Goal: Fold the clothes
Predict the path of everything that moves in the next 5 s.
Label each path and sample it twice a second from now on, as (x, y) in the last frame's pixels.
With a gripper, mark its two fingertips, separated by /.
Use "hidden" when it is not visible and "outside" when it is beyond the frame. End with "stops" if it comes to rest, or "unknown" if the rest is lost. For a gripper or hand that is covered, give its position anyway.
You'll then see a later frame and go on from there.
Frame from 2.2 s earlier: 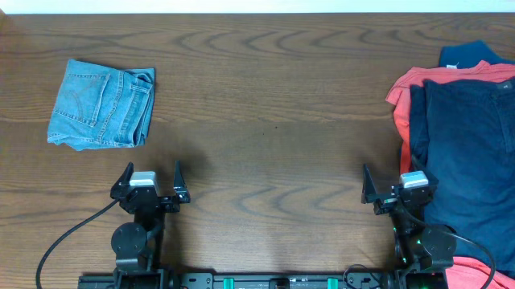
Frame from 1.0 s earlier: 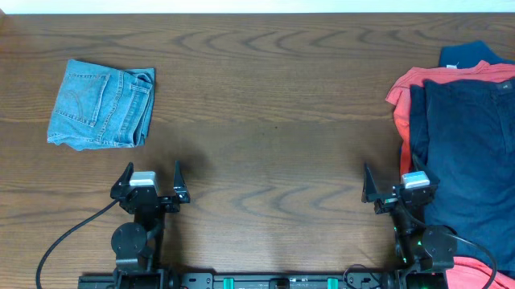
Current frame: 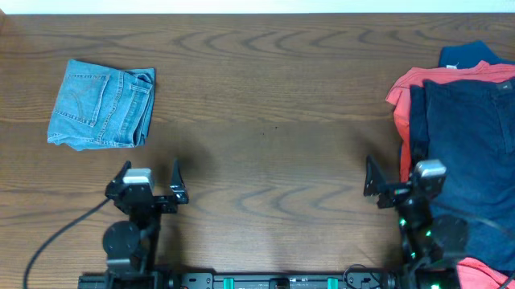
navy blue shorts: (481, 170) (481, 170) (481, 170) (481, 170) (481, 162) (444, 125) (369, 121) (336, 132) (336, 132) (326, 135) (275, 147)
robot's left gripper: (131, 158)/(176, 158) (128, 131)/(173, 127) (148, 134)/(187, 126) (158, 134)/(196, 127) (158, 134)/(196, 127) (137, 126)/(177, 116) (78, 129)/(125, 112) (141, 109)/(175, 103) (205, 120)/(232, 121) (219, 135)/(230, 136) (168, 159)/(169, 159)
robot's right gripper: (369, 154)/(413, 148) (367, 102)/(408, 104) (382, 80)/(423, 85) (427, 104)/(446, 114) (444, 106)/(444, 106) (447, 17)/(447, 17) (228, 96)/(263, 73) (331, 39)/(375, 39) (385, 45)/(430, 57) (393, 45)/(439, 58) (391, 56)/(437, 67)

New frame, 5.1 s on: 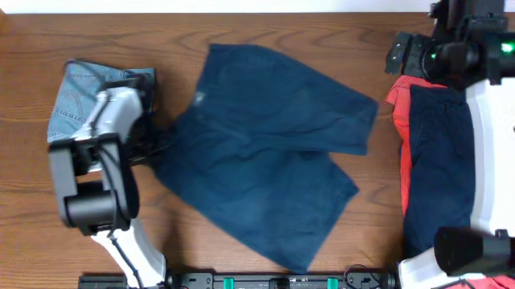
navy blue shorts: (265, 149) (247, 152) (245, 153) (245, 153) (245, 153) (245, 153) (247, 149) stops
robot's left gripper: (151, 163)/(152, 163) (134, 167)/(140, 164) (133, 168)/(140, 165) (134, 169)/(140, 165) (135, 168)/(142, 165) (135, 168)/(143, 165) (135, 168)/(143, 165) (137, 168)/(145, 164) (134, 150)/(143, 146) (126, 145)/(139, 140) (126, 145)/(139, 139)
robot's right gripper: (387, 61)/(431, 71) (344, 92)/(370, 95) (323, 110)/(337, 113) (337, 52)/(350, 62) (336, 91)/(348, 99) (318, 108)/(327, 111) (335, 68)/(335, 69) (377, 62)/(384, 76) (345, 83)/(356, 88) (341, 59)/(355, 63) (352, 46)/(357, 47)

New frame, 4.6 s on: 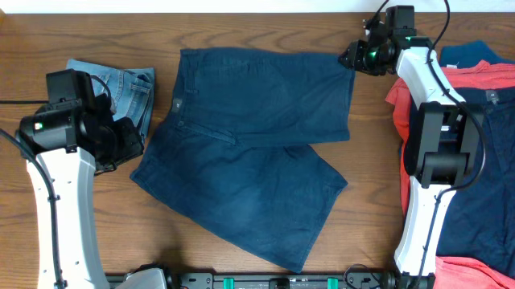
navy blue shorts: (247, 148) (247, 148) (247, 148) (253, 145) (257, 144) (257, 144) (270, 140) (291, 133) stops
robot's left gripper: (126, 145)/(139, 139) (126, 145)/(140, 139) (123, 146)/(142, 138) (123, 146)/(142, 138) (122, 144)/(143, 135) (122, 143)/(144, 134) (123, 143)/(144, 134) (124, 146)/(148, 135) (159, 181)/(178, 171) (181, 186)/(194, 179) (185, 186)/(199, 179)
robot's right gripper: (341, 59)/(353, 63) (351, 43)/(365, 48) (349, 102)/(365, 110) (345, 131)/(345, 131) (375, 88)/(388, 94) (308, 121)/(328, 124) (329, 124)/(329, 124) (345, 87)/(363, 87) (334, 76)/(353, 77) (327, 120)/(337, 121) (330, 170)/(332, 170)

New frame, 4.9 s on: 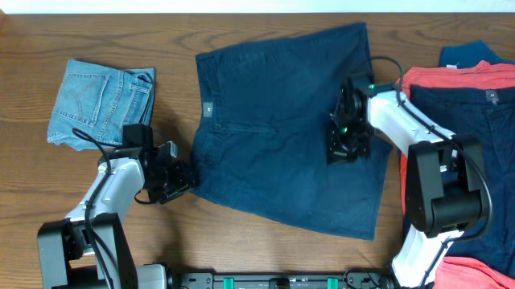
robot's left gripper: (185, 186)/(199, 179) (189, 178)/(189, 177) (170, 159)/(175, 157) (172, 179)/(185, 175) (181, 176)/(182, 176) (176, 187)/(190, 183) (184, 187)/(190, 185) (181, 173)/(182, 173) (170, 166)/(188, 161) (183, 183)/(201, 176) (191, 178)/(192, 178)
robot's right gripper: (329, 164)/(331, 164) (331, 170)/(333, 171) (333, 171)/(334, 171) (334, 171)/(335, 171) (334, 171)/(336, 171) (335, 171)/(337, 172) (335, 171)/(338, 172) (335, 171)/(338, 172) (334, 170)/(339, 172) (337, 147)/(348, 148) (344, 149)/(355, 153)

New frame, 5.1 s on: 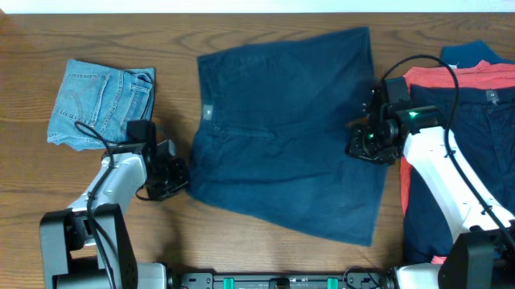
navy blue shorts: (290, 136) (266, 148) (267, 145) (272, 141) (273, 140) (273, 140) (261, 139) (239, 147) (234, 149) (257, 135) (262, 131)
robot's left gripper: (186, 183)/(186, 183) (162, 194)/(163, 193) (164, 192)/(165, 191) (170, 180)/(171, 180) (157, 193)/(179, 176) (194, 112)/(195, 112) (201, 118)/(201, 118) (163, 130)/(164, 130) (154, 127)/(165, 122) (148, 164)/(164, 157) (165, 200)/(180, 193)
robot's right gripper: (349, 151)/(360, 154) (352, 176)/(362, 180) (359, 161)/(359, 161) (351, 139)/(360, 143) (348, 131)/(357, 134) (348, 132)/(358, 135) (349, 133)/(359, 136) (349, 147)/(362, 151) (332, 164)/(340, 165) (356, 130)/(361, 131) (356, 131)/(376, 139)

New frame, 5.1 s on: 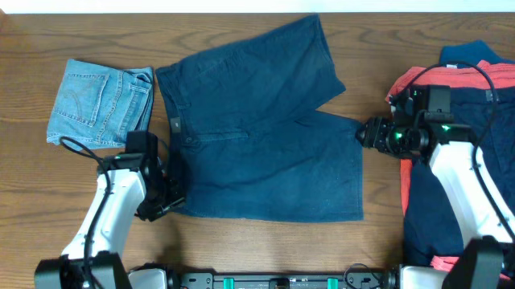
robot's left gripper: (169, 205)/(183, 198) (174, 207)/(185, 201) (174, 210)/(185, 202) (164, 208)/(176, 196) (170, 203)/(177, 196) (175, 200)/(176, 199) (174, 210)/(175, 209) (174, 210)/(175, 209) (174, 210)/(174, 209) (174, 212)/(175, 211) (170, 213)/(171, 212)
robot's right gripper: (357, 135)/(377, 142) (355, 164)/(373, 173) (353, 173)/(371, 182) (355, 173)/(373, 182) (356, 174)/(374, 183) (358, 179)/(376, 188) (357, 204)/(366, 209) (354, 217)/(363, 222) (350, 224)/(355, 227) (357, 218)/(357, 218) (372, 158)/(372, 158)

